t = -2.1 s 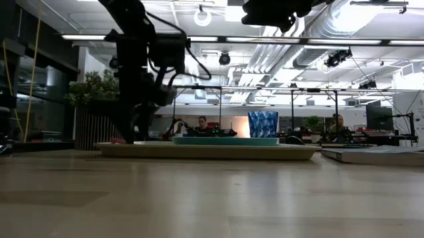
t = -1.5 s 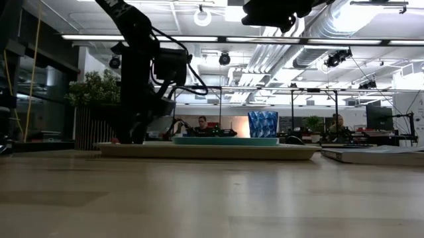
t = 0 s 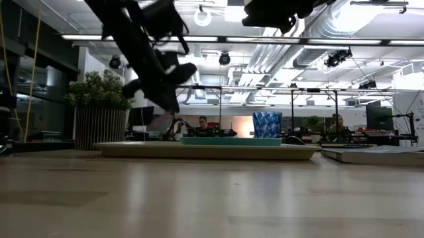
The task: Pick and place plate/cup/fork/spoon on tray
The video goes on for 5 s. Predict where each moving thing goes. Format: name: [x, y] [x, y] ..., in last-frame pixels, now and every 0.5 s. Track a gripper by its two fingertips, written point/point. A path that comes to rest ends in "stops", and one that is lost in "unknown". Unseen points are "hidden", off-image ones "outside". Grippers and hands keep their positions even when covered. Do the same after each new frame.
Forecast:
robot's left gripper: [176, 112]/[177, 111] [172, 137]/[172, 137] [164, 149]/[169, 150] [164, 146]/[170, 147] [152, 130]/[158, 134] [150, 90]/[156, 92] [140, 53]/[136, 49] [53, 74]/[43, 60] outside outside outside

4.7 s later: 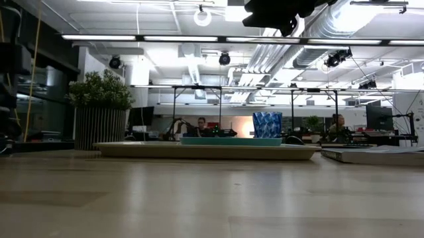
orange-handled spoon: [1, 149] [1, 149] [1, 149] [1, 149] [1, 143] [29, 88] [129, 57] [146, 98] [147, 114] [145, 114] [150, 113]
robot's left gripper: outside outside outside outside outside [52, 69]/[52, 69] [145, 23]/[145, 23] [150, 73]/[150, 73] [153, 87]/[153, 87] [154, 86]/[154, 86] [158, 85]/[158, 85]

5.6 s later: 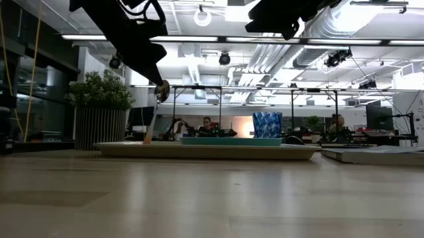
orange-handled spoon: [156, 112] [155, 106] [148, 115] [141, 142] [143, 143] [143, 143] [143, 143] hidden hidden hidden [138, 143]
robot's left gripper: [162, 84]/[162, 84] [155, 74]/[155, 74] [148, 79]/[148, 79] [157, 109]/[157, 109] [163, 121]/[163, 121] [145, 146]/[145, 146] [143, 148]/[143, 148] [142, 151]/[142, 151] [142, 152]/[142, 152] [151, 143]/[151, 143] [171, 81]/[171, 81]

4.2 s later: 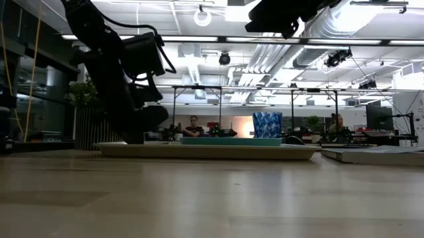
robot's left gripper: [142, 151]/[142, 151] [157, 132]/[157, 132] [175, 33]/[175, 33] outside outside [116, 34]/[116, 34] [107, 53]/[107, 53] [103, 47]/[103, 47] stops
robot's right gripper: [248, 20]/[246, 30] [248, 20]/[246, 30] [249, 22]/[246, 31] outside/[258, 8] outside/[281, 9] [287, 3]/[285, 14] outside/[297, 8] [339, 16]/[337, 24] [341, 6]/[328, 21] [347, 19]/[336, 32] [357, 17]/[343, 31]

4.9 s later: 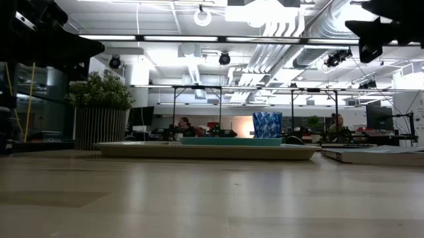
robot's right gripper: [359, 10]/[344, 25] [360, 36]/[344, 50] [359, 39]/[343, 50] [359, 37]/[343, 49] [336, 51]/[328, 60] stops

